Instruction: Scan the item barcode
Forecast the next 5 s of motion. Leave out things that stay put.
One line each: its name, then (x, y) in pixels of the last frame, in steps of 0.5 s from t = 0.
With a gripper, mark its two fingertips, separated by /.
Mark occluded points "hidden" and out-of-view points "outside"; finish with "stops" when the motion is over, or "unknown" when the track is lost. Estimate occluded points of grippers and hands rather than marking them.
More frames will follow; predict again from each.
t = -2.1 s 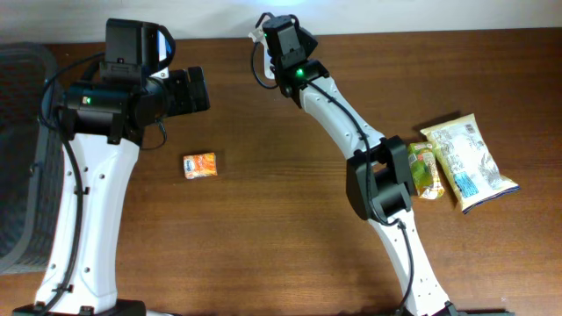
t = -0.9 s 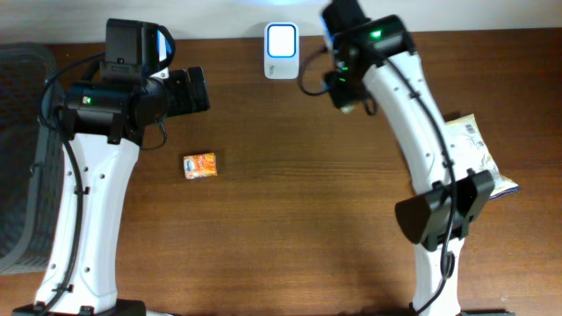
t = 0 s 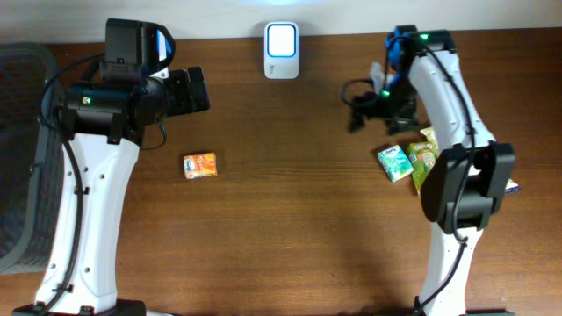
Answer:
orange tissue pack: (200, 165) (200, 165) (209, 166) (223, 167) (258, 163) (259, 165) (258, 165) (269, 155) (280, 145) (286, 142) (282, 138)
robot's right gripper: (343, 127)/(379, 129) (207, 132)/(234, 120) (205, 160)/(215, 154) (249, 157)/(251, 156) (274, 138)/(294, 123) (249, 163)/(253, 139) (258, 159)/(258, 158) (284, 134)/(285, 134) (283, 130)/(299, 127) (285, 150)/(291, 148) (285, 150)/(286, 151)

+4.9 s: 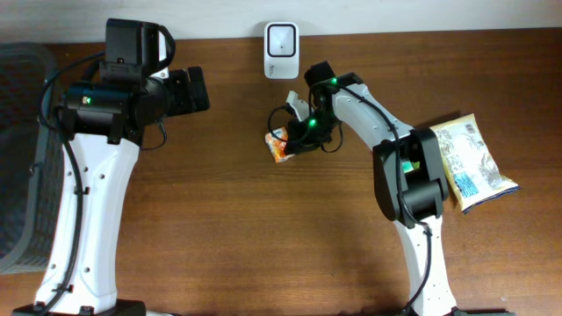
orange tissue pack: (280, 145) (289, 109) (308, 86) (340, 69) (316, 28) hidden (289, 35) (288, 34) hidden (389, 157) (393, 189)
robot's right gripper: (285, 151)/(285, 151) (296, 116)/(296, 116) (307, 102)/(307, 103) (349, 81)/(348, 81) (320, 40)/(320, 40) (299, 32)/(299, 31) (298, 36)/(298, 36) (294, 34)/(294, 34) (317, 87)/(318, 86) (400, 157)/(409, 156) (391, 110)/(431, 107)

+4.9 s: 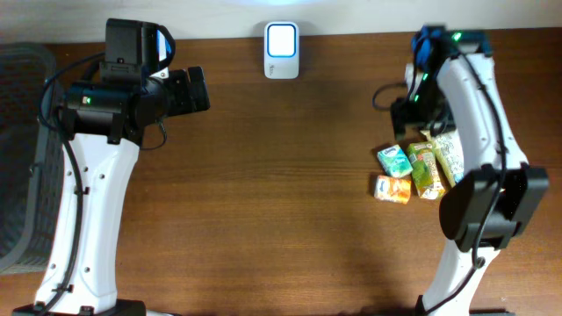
robot's left gripper: (148, 96)/(199, 86) (148, 96)/(199, 86) (148, 96)/(199, 86) (148, 96)/(199, 86) (148, 96)/(199, 86) (148, 96)/(199, 86) (148, 96)/(199, 86) (148, 94)/(199, 85) (132, 102)/(188, 106) (136, 182)/(187, 186) (142, 198)/(191, 204)
robot's right gripper: (395, 131)/(427, 129) (424, 87)/(491, 73) (477, 125)/(559, 114) (434, 136)/(502, 125) (394, 184)/(446, 174) (386, 195)/(432, 184) stops

